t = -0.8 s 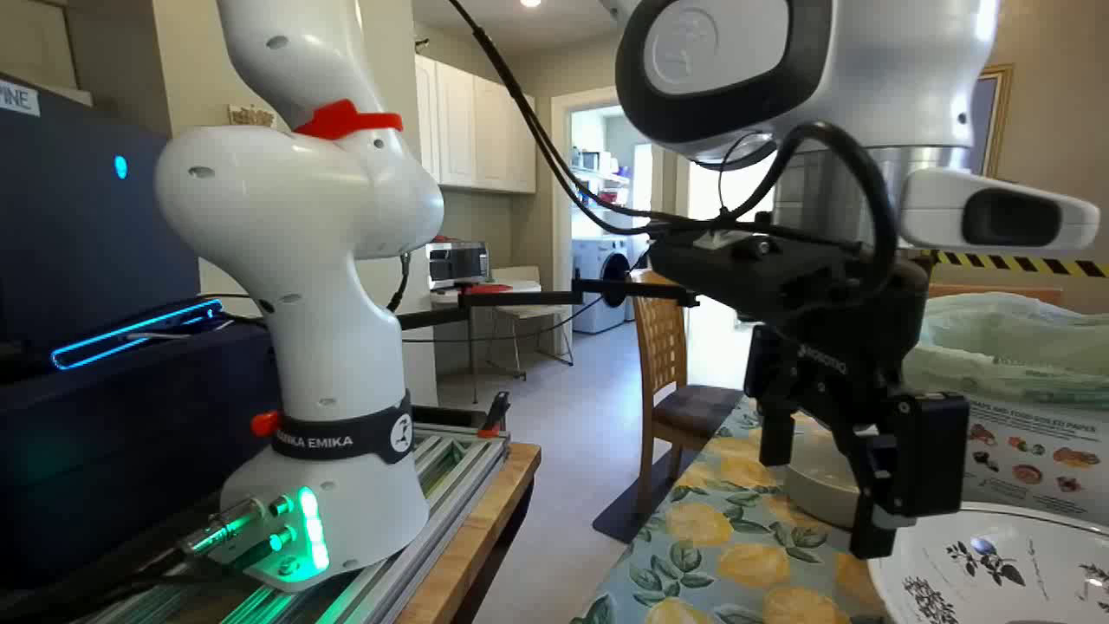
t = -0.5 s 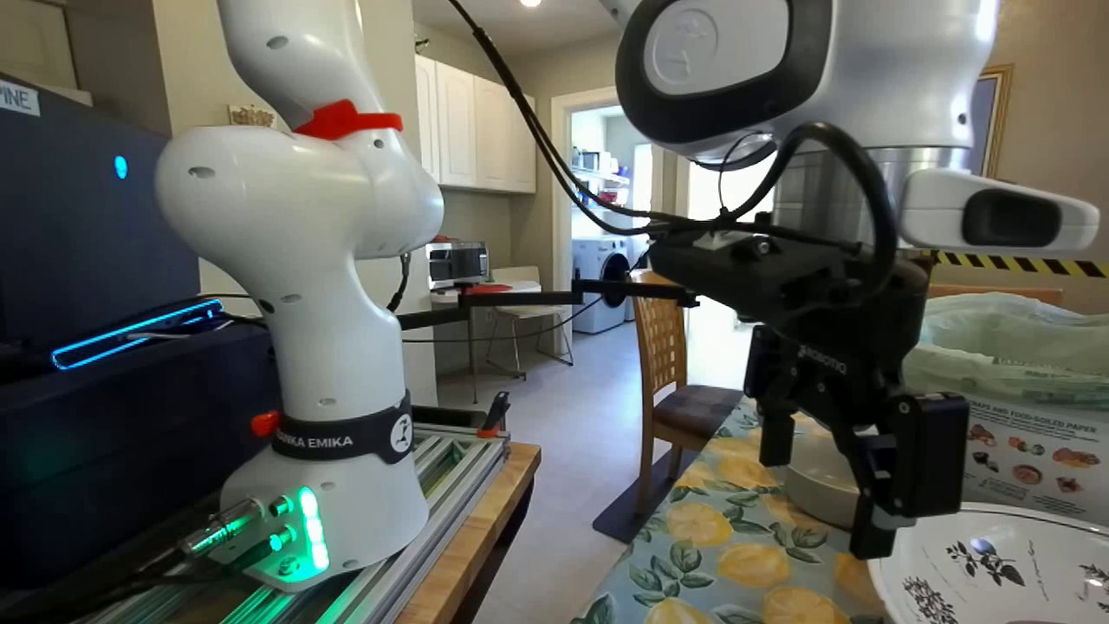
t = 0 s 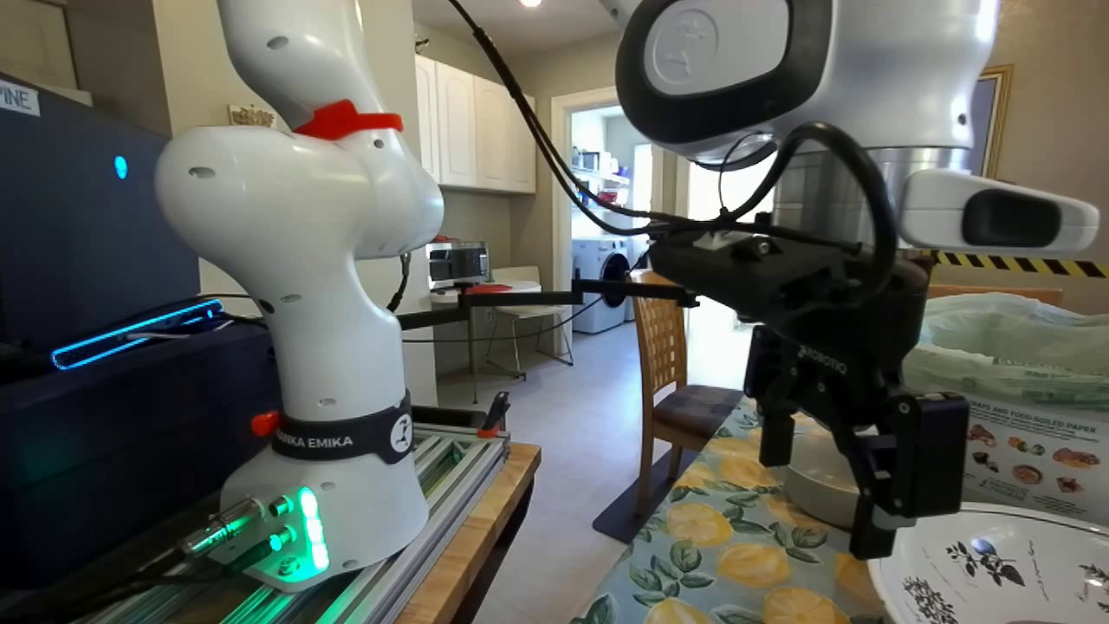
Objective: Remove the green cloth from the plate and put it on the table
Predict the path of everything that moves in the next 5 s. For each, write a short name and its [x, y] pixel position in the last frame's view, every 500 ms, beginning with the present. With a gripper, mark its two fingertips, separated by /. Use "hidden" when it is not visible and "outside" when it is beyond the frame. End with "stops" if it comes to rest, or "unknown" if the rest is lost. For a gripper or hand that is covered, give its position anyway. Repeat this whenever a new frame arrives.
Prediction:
gripper: [869, 553]/[777, 469] [868, 553]/[776, 469] [882, 545]/[803, 460] [964, 585]/[896, 487] outside/[1003, 519] outside/[1107, 583] outside outside outside outside outside

